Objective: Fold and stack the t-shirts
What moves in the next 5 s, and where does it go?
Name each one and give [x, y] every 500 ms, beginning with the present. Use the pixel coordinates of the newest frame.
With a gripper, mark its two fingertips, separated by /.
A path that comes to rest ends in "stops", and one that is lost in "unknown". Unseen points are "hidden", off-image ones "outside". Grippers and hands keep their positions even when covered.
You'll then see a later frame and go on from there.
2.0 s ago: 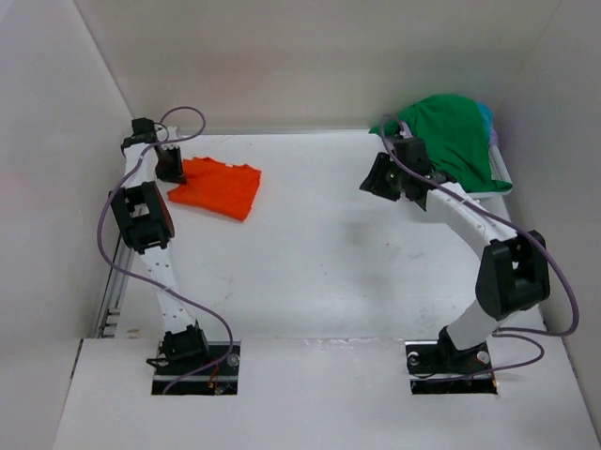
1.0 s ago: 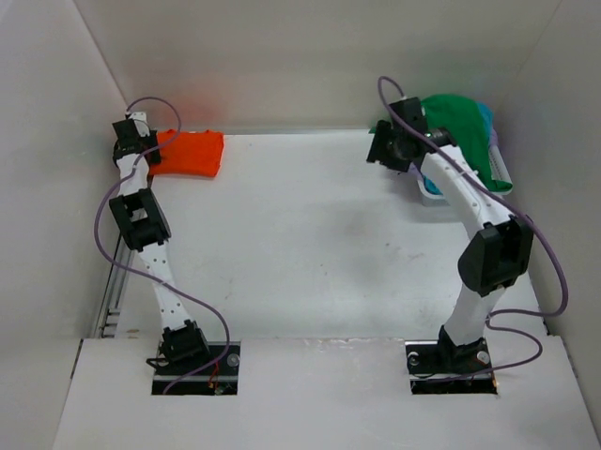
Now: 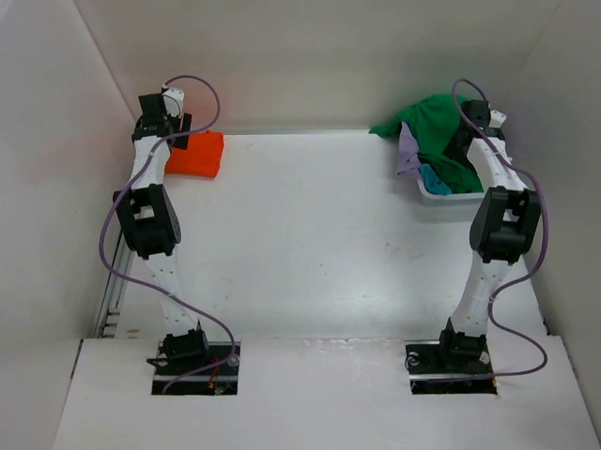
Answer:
green t-shirt: [448, 141] [448, 141] [448, 141] [448, 141] [448, 141] [446, 136] [434, 113] [380, 176] [316, 267] [304, 279] [303, 278]
robot's left gripper: [157, 136]/[181, 141] [174, 144]/[197, 151] [184, 150]/[207, 158] [188, 155]/[210, 162] [188, 157]/[210, 164] [186, 155]/[209, 163] [171, 138]/[198, 147] [150, 134]/[182, 142] [178, 147]/[207, 160] [262, 260]/[267, 286] [265, 287]/[267, 294]
robot's right gripper: [456, 159]/[474, 169] [477, 171]/[496, 180] [492, 174]/[510, 183] [497, 170]/[517, 180] [496, 182]/[496, 182] [497, 172]/[497, 172] [492, 49]/[492, 49] [411, 2]/[411, 2] [340, 133]/[358, 132] [357, 214]/[376, 216] [352, 229]/[359, 230]

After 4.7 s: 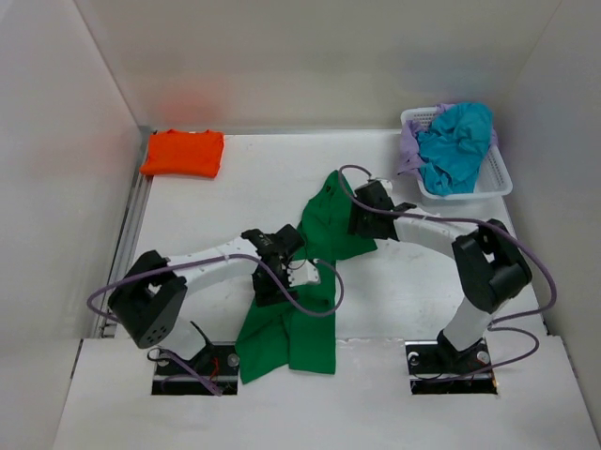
green t-shirt: [304, 279] [300, 272] [286, 233] [287, 234] [289, 234] [292, 236] [289, 234] [286, 177] [289, 132] [292, 207] [293, 246]
robot's left gripper: [263, 280]/[266, 304] [258, 275]/[260, 278] [224, 182]/[240, 198] [202, 232]/[217, 243] [208, 248]/[217, 254] [212, 255]/[214, 257] [212, 249]/[214, 250] [185, 131]/[188, 132] [162, 132]/[166, 134] [180, 247]/[182, 249] [179, 254]/[182, 256]
robot's right gripper: [352, 229]/[371, 232] [357, 232]/[357, 232] [364, 246]/[364, 246] [362, 249]/[363, 249] [363, 251]/[369, 253] [366, 255]/[380, 259] [344, 262]/[344, 262] [373, 104]/[373, 104] [408, 154]/[408, 154] [377, 293]/[377, 293] [375, 262]/[375, 262]

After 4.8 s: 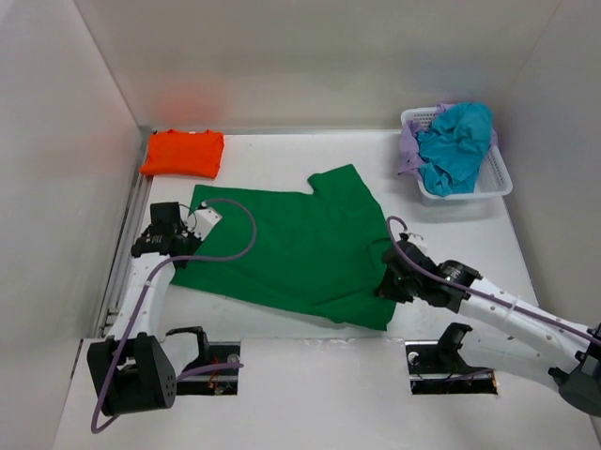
robot's left gripper: [179, 253]/[182, 255] [177, 258]/[180, 260] [172, 255]/[175, 257] [157, 247]/[175, 259] [256, 190]/[265, 208] [337, 255]/[335, 273] [341, 268]/[340, 274] [337, 254]/[337, 258] [323, 237]/[326, 244] [272, 223]/[279, 237] [210, 273]/[213, 292]
robot's right gripper: [377, 291]/[377, 291] [371, 253]/[371, 253] [374, 246]/[374, 246] [372, 245]/[389, 250] [385, 293]/[391, 296] [394, 291]/[397, 294] [394, 292]/[398, 294] [395, 295]/[398, 297] [394, 294]/[402, 299] [387, 297]/[397, 303] [388, 289]/[396, 295]

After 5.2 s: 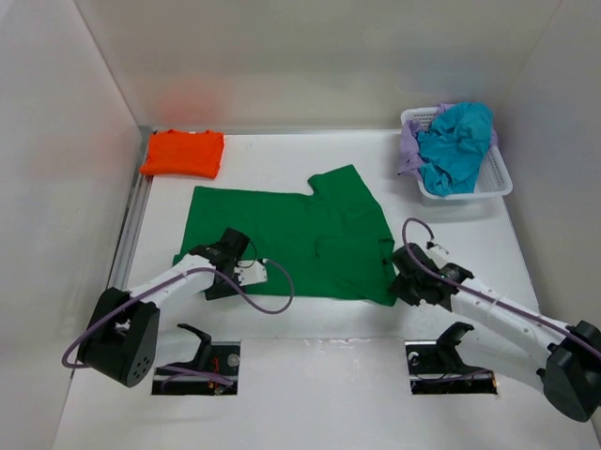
green t-shirt: [291, 242] [289, 241] [289, 244] [287, 249] [294, 259] [294, 260] [294, 260] [294, 261] stops
robot's left gripper: [207, 271]/[210, 290] [204, 277]/[205, 282] [209, 282]/[209, 287] [206, 296]/[206, 300] [200, 285]/[202, 306] [185, 189]/[203, 199] [187, 198]/[205, 200] [199, 200]/[202, 201] [192, 203]/[194, 203] [185, 201]/[202, 202] [197, 201]/[203, 201]
robot's right gripper: [391, 289]/[396, 293] [379, 293]/[392, 302] [376, 296]/[384, 301] [385, 311]/[385, 311] [368, 285]/[387, 292] [344, 175]/[363, 179] [347, 185]/[355, 186] [352, 197]/[352, 197] [353, 194]/[353, 194] [342, 218]/[342, 218] [338, 217]/[338, 217]

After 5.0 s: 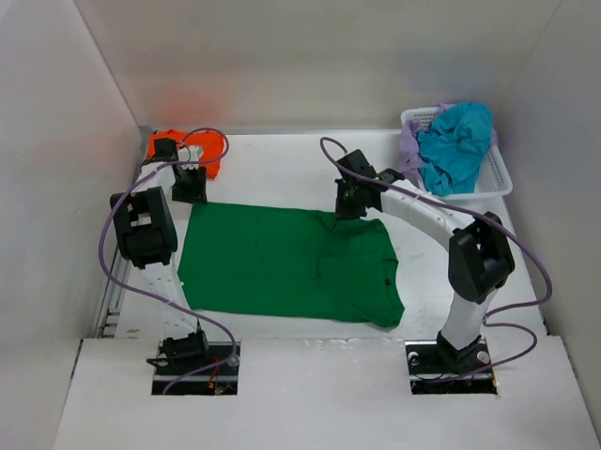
green t-shirt: [290, 263] [289, 266] [287, 278] stops
robot's left gripper: [194, 202]/[206, 202] [200, 212]/[202, 212] [189, 231]/[191, 232] [186, 242]/[188, 243] [180, 250]/[185, 255] [169, 256]/[179, 270] [166, 254]/[178, 270] [165, 253]/[178, 270] [162, 214]/[176, 233] [179, 212]/[191, 233] [157, 220]/[172, 237]
robot's right gripper: [338, 217]/[338, 217] [347, 223]/[347, 223] [375, 259]/[375, 259] [364, 277]/[364, 277] [364, 286]/[373, 288] [334, 255]/[349, 257] [338, 259]/[339, 260] [322, 294]/[324, 294] [340, 296]/[347, 297] [376, 274]/[391, 281] [380, 249]/[395, 253]

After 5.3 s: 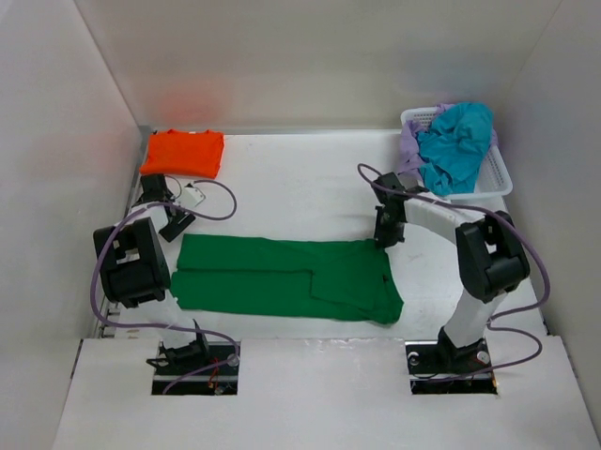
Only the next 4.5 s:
green t-shirt: [286, 278] [279, 243] [277, 235] [276, 235] [282, 223] [284, 219] [284, 219] [284, 219] [291, 226] [301, 236]
robot's left gripper: [153, 218]/[168, 234] [139, 228]/[157, 243] [164, 227]/[181, 241] [167, 231]/[184, 245] [194, 234]/[210, 248] [205, 240]/[221, 250] [209, 252]/[226, 260] [198, 260]/[216, 266] [219, 241]/[231, 263] [258, 295]/[245, 312]
robot's right gripper: [381, 247]/[381, 247] [339, 163]/[351, 164] [374, 180]/[391, 183] [364, 195]/[366, 195] [340, 152]/[356, 158] [338, 193]/[358, 197] [291, 287]/[306, 291] [274, 304]/[277, 306] [309, 315]/[309, 315] [322, 324]/[322, 324]

